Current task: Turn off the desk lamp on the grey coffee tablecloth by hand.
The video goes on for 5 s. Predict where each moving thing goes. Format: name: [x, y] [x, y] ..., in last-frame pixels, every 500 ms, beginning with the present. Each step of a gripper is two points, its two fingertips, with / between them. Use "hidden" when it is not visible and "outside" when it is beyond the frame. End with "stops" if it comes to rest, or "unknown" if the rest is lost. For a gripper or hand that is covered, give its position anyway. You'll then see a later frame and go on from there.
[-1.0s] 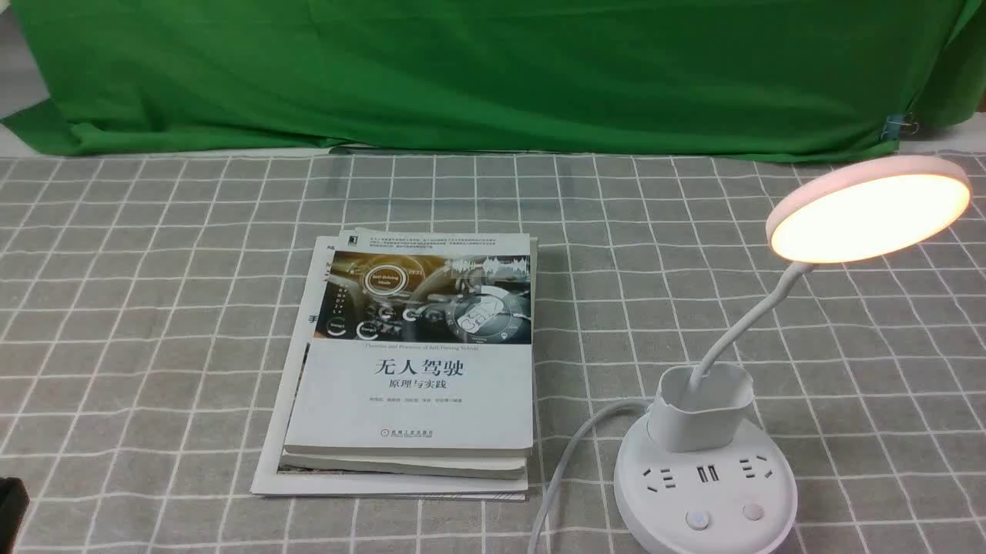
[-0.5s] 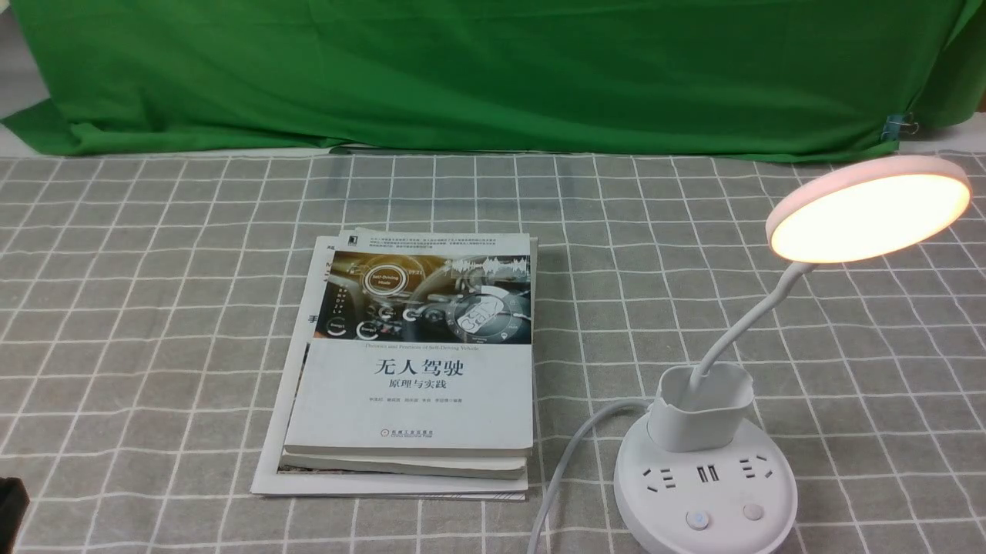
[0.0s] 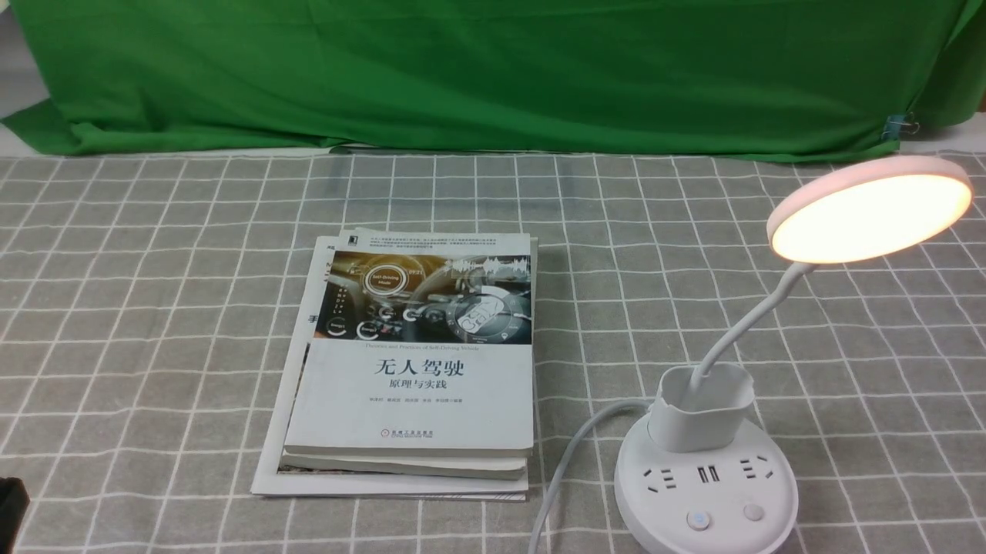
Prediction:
robot's right gripper: outside outside outside [848, 524]/[852, 525] [775, 481]/[778, 481] [759, 504]/[762, 503] [747, 499]/[750, 498] [754, 486]/[757, 486] [751, 501]/[754, 501] [760, 471]/[763, 470] [745, 498]/[749, 498]

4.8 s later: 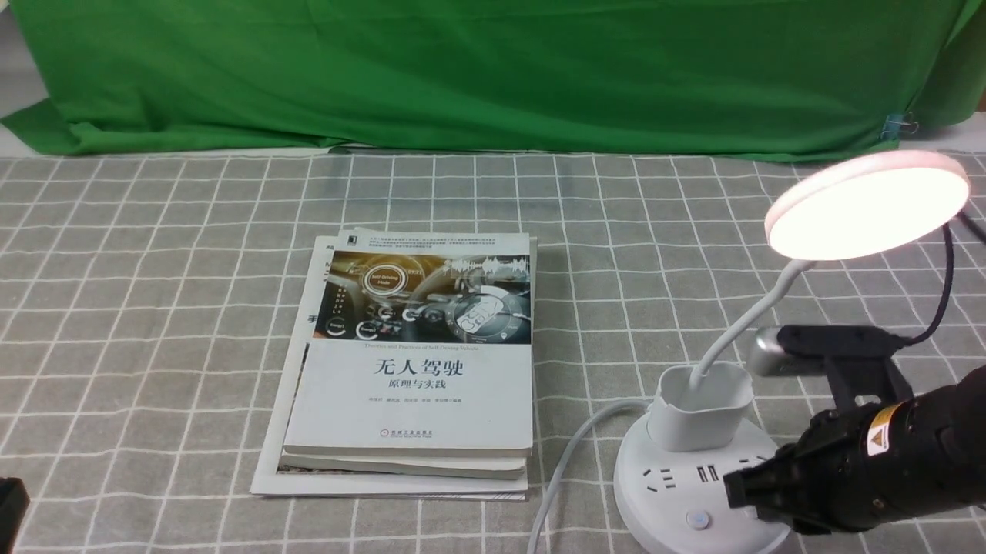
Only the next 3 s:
robot's right gripper: [762, 508]/[765, 507] [762, 510]/[766, 510] [802, 479]/[806, 477] [901, 437]/[909, 436] [934, 427]/[951, 425] outside outside

